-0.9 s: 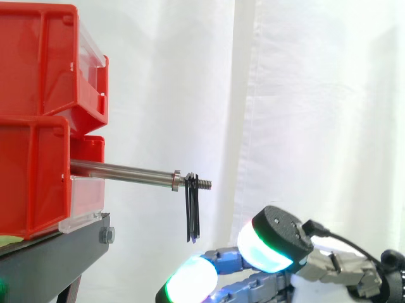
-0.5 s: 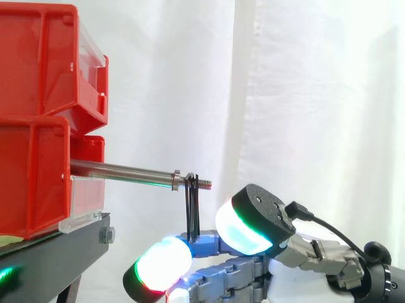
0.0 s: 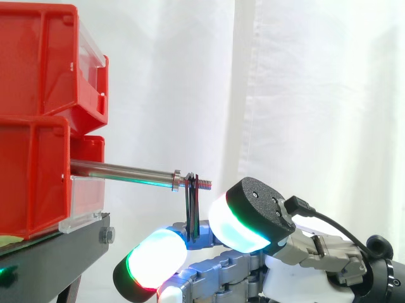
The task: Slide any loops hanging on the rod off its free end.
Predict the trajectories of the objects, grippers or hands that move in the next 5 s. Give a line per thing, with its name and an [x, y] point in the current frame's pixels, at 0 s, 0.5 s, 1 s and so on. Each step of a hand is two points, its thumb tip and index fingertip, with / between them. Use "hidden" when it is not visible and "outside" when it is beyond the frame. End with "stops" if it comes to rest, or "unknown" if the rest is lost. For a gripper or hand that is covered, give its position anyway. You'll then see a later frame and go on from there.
black rectangular loop: [189, 209] [189, 209] [189, 209] [191, 209] [196, 208] [201, 207] [211, 219] [229, 230] [252, 224] [271, 214] [288, 208]
black rectangular loop: [193, 208] [193, 208] [193, 208] [195, 208] [201, 206] [207, 204] [215, 217] [232, 229] [255, 223] [280, 220] [306, 224]
black rectangular loop: [197, 206] [197, 206] [197, 206] [199, 206] [206, 205] [212, 204] [220, 218] [237, 229] [260, 222] [284, 219] [309, 222]
threaded metal rod: [139, 175] [139, 175] [139, 175] [139, 175] [139, 175] [139, 175] [141, 179] [144, 185] stops
robot hand: [222, 227]/[154, 263] [220, 220]/[156, 254] [218, 213]/[158, 245] [218, 211]/[165, 236] [220, 214]/[176, 230] [221, 217]/[187, 223] [229, 233]/[199, 240] [246, 241]/[219, 254] [275, 228]/[246, 246] [297, 213]/[266, 233] [313, 201]/[280, 222]

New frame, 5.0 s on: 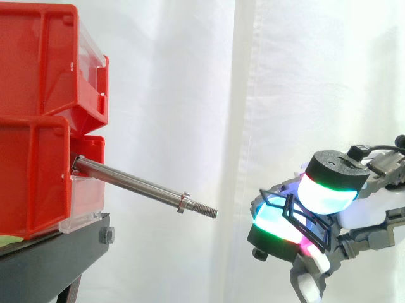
black rectangular loop: [288, 208] [288, 195] [286, 189] [286, 188] [291, 199] [297, 213] [303, 227] stops
robot hand: [313, 201]/[280, 222] [298, 186]/[276, 211] [300, 178]/[275, 204] [291, 171]/[277, 202] [292, 181]/[281, 212] [298, 196]/[286, 225] [304, 211]/[291, 239] stops

